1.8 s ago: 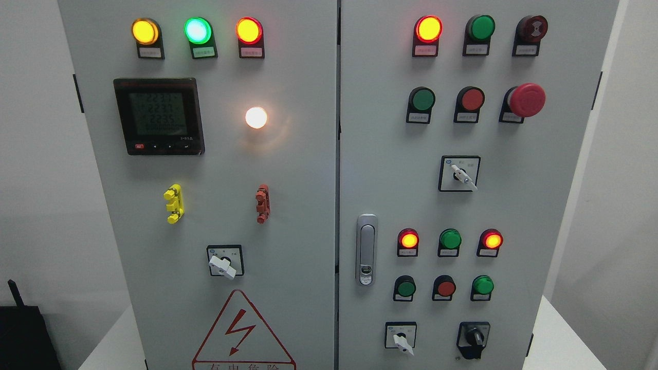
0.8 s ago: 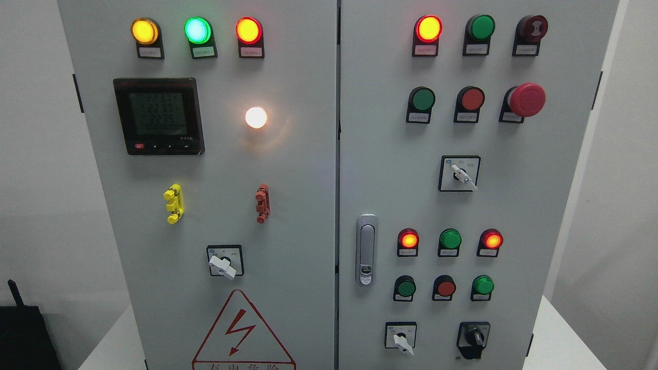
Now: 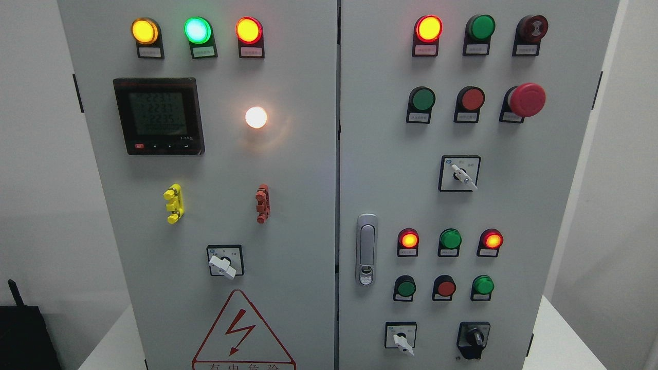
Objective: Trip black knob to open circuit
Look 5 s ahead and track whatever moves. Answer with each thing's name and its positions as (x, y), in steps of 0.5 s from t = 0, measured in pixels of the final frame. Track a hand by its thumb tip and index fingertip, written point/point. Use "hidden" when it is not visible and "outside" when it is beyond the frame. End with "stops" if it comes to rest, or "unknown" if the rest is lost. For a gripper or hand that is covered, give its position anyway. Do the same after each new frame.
robot hand: outside outside outside (505, 369)/(499, 358) (501, 369)/(494, 356) (497, 369)/(490, 356) (494, 369)/(486, 355) (490, 369)/(483, 354) (488, 369)/(481, 354) (484, 369)/(477, 354) (481, 369)/(474, 354)

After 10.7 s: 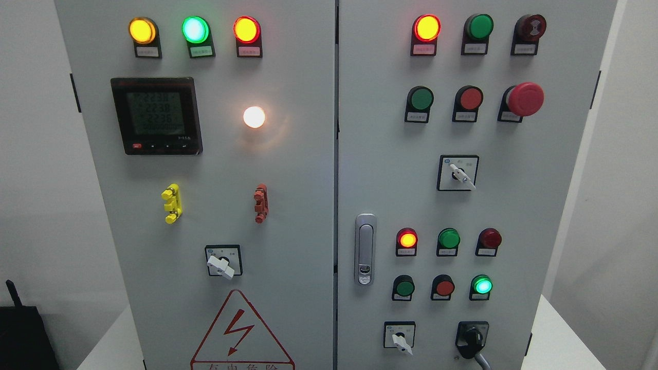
robot hand: (485, 369)/(477, 355) (487, 369)/(480, 355) (488, 369)/(481, 355) (489, 369)/(482, 355) (490, 369)/(483, 355) (495, 369)/(487, 355) (500, 369)/(492, 356) (501, 369)/(497, 363) outside outside outside

